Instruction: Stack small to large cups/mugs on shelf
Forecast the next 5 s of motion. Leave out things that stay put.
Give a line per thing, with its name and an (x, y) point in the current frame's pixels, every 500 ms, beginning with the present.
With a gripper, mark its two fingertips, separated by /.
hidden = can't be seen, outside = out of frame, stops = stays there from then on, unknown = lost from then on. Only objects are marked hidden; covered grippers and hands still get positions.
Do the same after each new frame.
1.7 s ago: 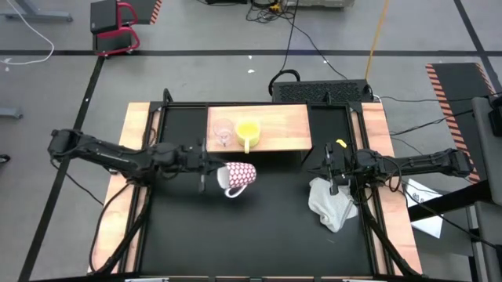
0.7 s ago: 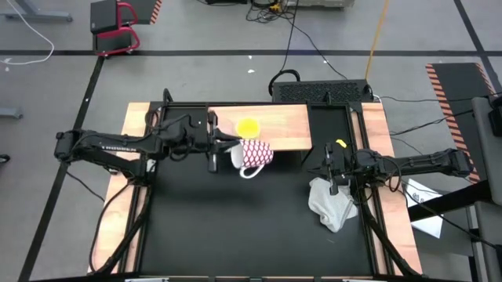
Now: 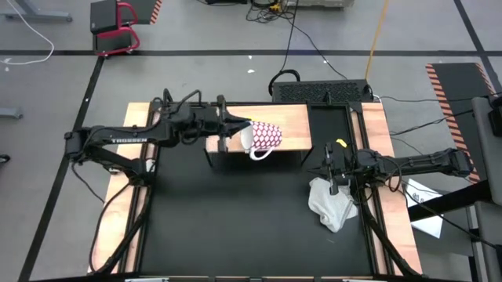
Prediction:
red and white patterned mug: (261, 139) (274, 126) (288, 113) (297, 105) (291, 112) (284, 118) (280, 122) (277, 125) (275, 129) stops
left gripper: (250, 124)/(252, 120) (264, 111)/(266, 108) (279, 99)/(280, 95) (290, 91)/(291, 87) (286, 99)/(288, 95) (283, 107)/(285, 103) (281, 111)/(283, 107) (278, 114)/(281, 110) (277, 119)/(279, 116) stops

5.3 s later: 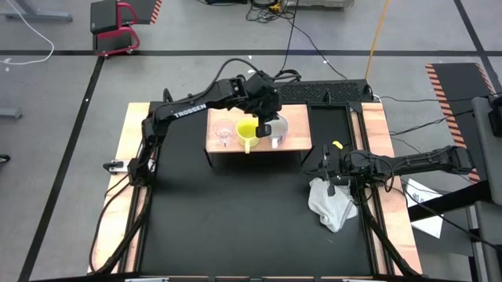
left gripper: (278, 120)/(281, 117) (278, 118)/(281, 115) (279, 118)/(281, 115) (279, 119)/(282, 116) (279, 123)/(282, 118) (279, 124)/(283, 118) (281, 124)/(285, 115) (280, 123)/(282, 112) (273, 120)/(275, 109) (270, 124)/(271, 113) (262, 125)/(262, 121)

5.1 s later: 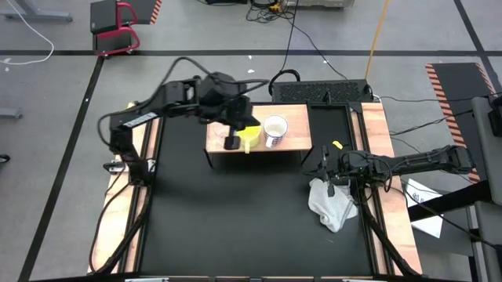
left gripper: (260, 125)/(260, 122) (235, 129)/(235, 127) (218, 139)/(218, 137) (201, 149)/(201, 148) (199, 157)/(199, 155) (199, 170)/(199, 168) (201, 173)/(201, 172) (201, 175)/(201, 174) stops
right gripper: (304, 175)/(304, 173) (304, 175)/(304, 173) (304, 171)/(304, 170) (304, 168)/(304, 166) (304, 162)/(304, 160) (305, 162)/(305, 160) (307, 164)/(307, 162) (309, 158)/(309, 156) (313, 169)/(313, 168) stops

